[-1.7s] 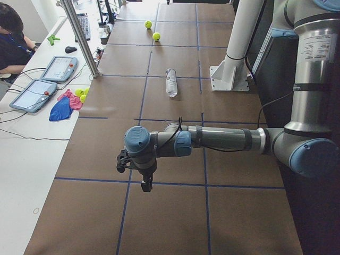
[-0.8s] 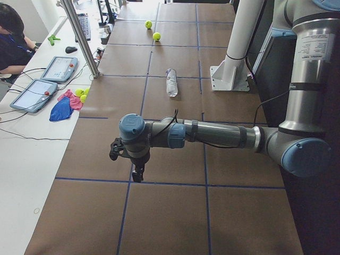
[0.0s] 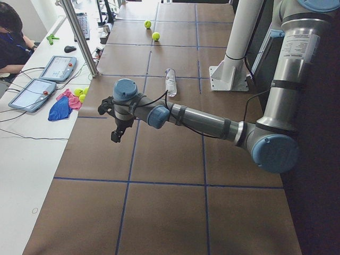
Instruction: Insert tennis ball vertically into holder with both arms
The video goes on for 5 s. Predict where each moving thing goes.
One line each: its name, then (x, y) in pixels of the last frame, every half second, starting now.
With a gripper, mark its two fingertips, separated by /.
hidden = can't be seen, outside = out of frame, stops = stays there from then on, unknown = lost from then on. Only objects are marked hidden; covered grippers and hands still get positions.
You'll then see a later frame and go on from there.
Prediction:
robot's left gripper: (120, 133)/(131, 121) (131, 88)/(143, 80) (145, 63)/(157, 59) (157, 60)/(169, 59) (165, 68)/(177, 69) (166, 72)/(178, 73) (165, 74)/(176, 75) (164, 76)/(175, 77) (164, 78)/(175, 79) stops

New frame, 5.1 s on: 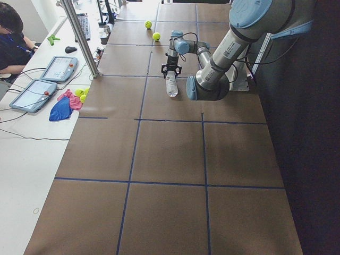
clear tennis ball can: (172, 83) (169, 75) (167, 67) (165, 60) (164, 59) (164, 58) (164, 58) (166, 63) stops
robot's left gripper: (165, 79)/(175, 80) (165, 79)/(174, 79) (162, 69)/(171, 70) (158, 52)/(168, 53) (156, 46)/(166, 45) (158, 43)/(167, 41) (157, 50)/(167, 49) (161, 58)/(170, 56) stops
robot's right gripper: (163, 6)/(163, 2) (163, 6)/(163, 2) (163, 6)/(163, 2) (163, 6)/(163, 2) (163, 6)/(163, 2) (163, 5)/(162, 1) (162, 5)/(161, 1) (159, 9)/(157, 6) (154, 17)/(153, 13) (152, 27)/(151, 22) (153, 34)/(151, 28)

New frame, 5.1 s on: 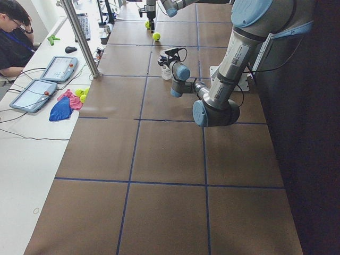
yellow tennis ball: (156, 37) (156, 37) (156, 36) (155, 34) (154, 28) (155, 28) (158, 33) (160, 38) (162, 42) (165, 45) (166, 51)
robot's right gripper: (153, 34)/(151, 29) (155, 38)/(154, 32) (159, 41)/(157, 35) (158, 40)/(157, 36) (156, 31)/(155, 27) (158, 29)/(158, 26) (161, 33)/(162, 30) (161, 41)/(163, 37) (162, 48)/(164, 44) (166, 51)/(167, 47) (167, 53)/(169, 48)

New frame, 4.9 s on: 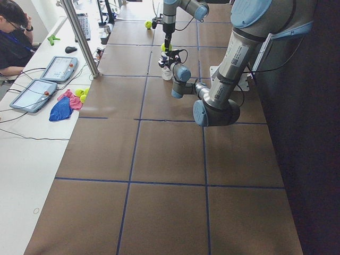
yellow tennis ball: (166, 47) (167, 64) (167, 75) stops
robot's right gripper: (167, 53)/(169, 48) (167, 53)/(169, 46) (167, 53)/(169, 46) (164, 46)/(165, 39) (153, 28)/(152, 22) (145, 19)/(142, 13) (144, 23)/(140, 17) (148, 25)/(145, 19) (151, 27)/(147, 22) (152, 29)/(149, 25) (148, 27)/(145, 23)

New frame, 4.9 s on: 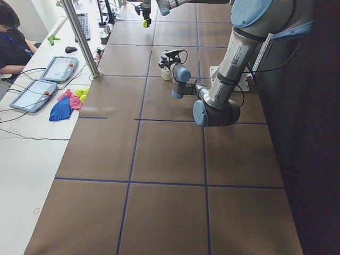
yellow tennis ball: (146, 24) (149, 25) (153, 25) (159, 31) (166, 39) (166, 49) (165, 56) (166, 60) (166, 64) (167, 67) (167, 67)
robot's left gripper: (160, 61)/(170, 58) (160, 61)/(170, 58) (160, 61)/(170, 58) (160, 61)/(170, 58) (160, 61)/(170, 58) (160, 61)/(170, 58) (160, 61)/(170, 58) (160, 61)/(170, 58) (159, 60)/(170, 57) (158, 55)/(169, 52) (157, 49)/(168, 45)
robot's right gripper: (149, 28)/(146, 24) (146, 24)/(144, 20) (154, 28)/(153, 24) (165, 39)/(165, 35) (168, 45)/(169, 40) (166, 49)/(167, 44) (167, 50)/(168, 43) (167, 50)/(168, 43) (163, 44)/(163, 37) (158, 37)/(156, 30) (155, 33)/(153, 26)

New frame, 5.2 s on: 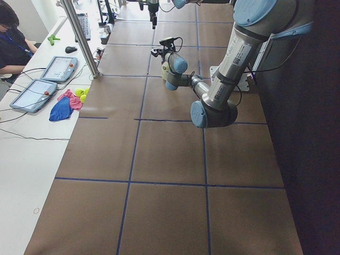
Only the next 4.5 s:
robot's left gripper: (152, 49)/(164, 45) (135, 56)/(147, 53) (122, 72)/(133, 69) (112, 87)/(123, 82) (104, 103)/(117, 98) (110, 131)/(120, 120) (123, 166)/(128, 150) (136, 181)/(138, 163) (147, 182)/(148, 163) (148, 182)/(150, 162)
robot's right gripper: (154, 30)/(152, 23) (153, 21)/(150, 15) (154, 13)/(151, 7) (159, 5)/(155, 0) (168, 0)/outside (173, 2)/outside stops

